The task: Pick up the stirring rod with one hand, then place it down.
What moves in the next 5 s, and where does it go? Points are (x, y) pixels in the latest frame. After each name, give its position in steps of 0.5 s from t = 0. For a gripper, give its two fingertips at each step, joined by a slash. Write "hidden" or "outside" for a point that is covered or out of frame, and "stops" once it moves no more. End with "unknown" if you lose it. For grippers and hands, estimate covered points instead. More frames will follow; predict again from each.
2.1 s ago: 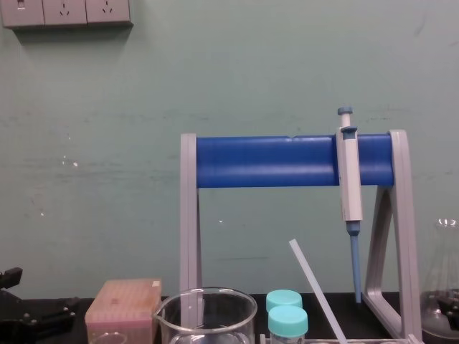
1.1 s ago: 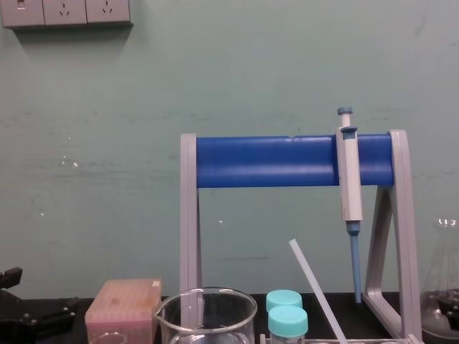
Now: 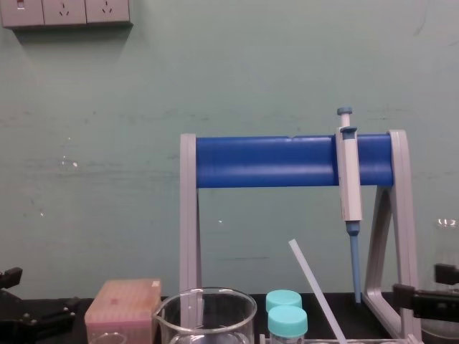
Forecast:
white stirring rod: (340, 334) (340, 334) (340, 334) (340, 334) (340, 334) (340, 334) (340, 325) (352, 295) (372, 242) (395, 176) (409, 140)
right black gripper: (397, 295)/(438, 273) (330, 295)/(366, 270) (284, 289)/(319, 265) (271, 289)/(304, 265) (275, 283)/(299, 267) (286, 278)/(295, 271) (291, 266)/(297, 261) (315, 229)/(322, 225) (343, 172)/(351, 168) (372, 105)/(381, 101) (388, 68)/(398, 64)

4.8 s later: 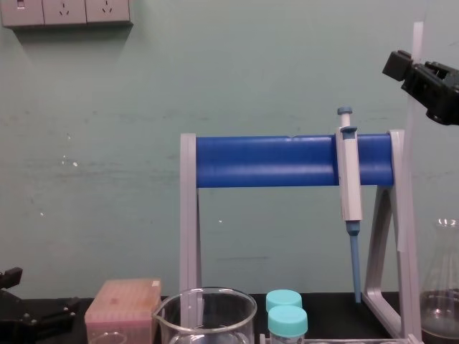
white stirring rod: (410, 137) (408, 144) (406, 150) (404, 154) (405, 157) (403, 158) (390, 190) (371, 236) (358, 259) (351, 294) (349, 312)
right black gripper: (389, 65)/(399, 61) (386, 73)/(397, 69) (384, 80)/(394, 76) (382, 83)/(392, 78) (383, 84)/(393, 80) (381, 86)/(391, 81) (364, 118)/(374, 114) (342, 165)/(350, 161) (329, 190)/(337, 186) (320, 224)/(328, 221) (316, 243)/(324, 240)

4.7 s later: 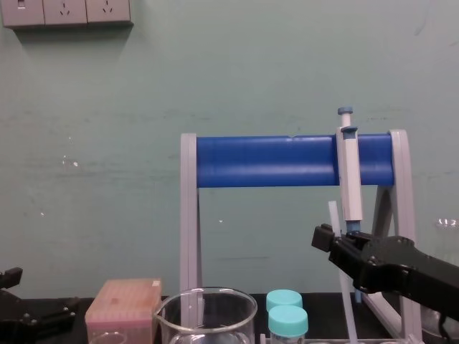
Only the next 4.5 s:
white stirring rod: (349, 307) (349, 316) (349, 324) (347, 329) (345, 331) stops
right black gripper: (316, 238)/(324, 234) (315, 247)/(323, 243) (314, 255)/(322, 252) (313, 260)/(324, 254) (310, 261)/(325, 254) (306, 263)/(327, 253) (311, 271)/(347, 255) (372, 296)/(416, 275) (424, 295)/(443, 276) (455, 295)/(458, 276)

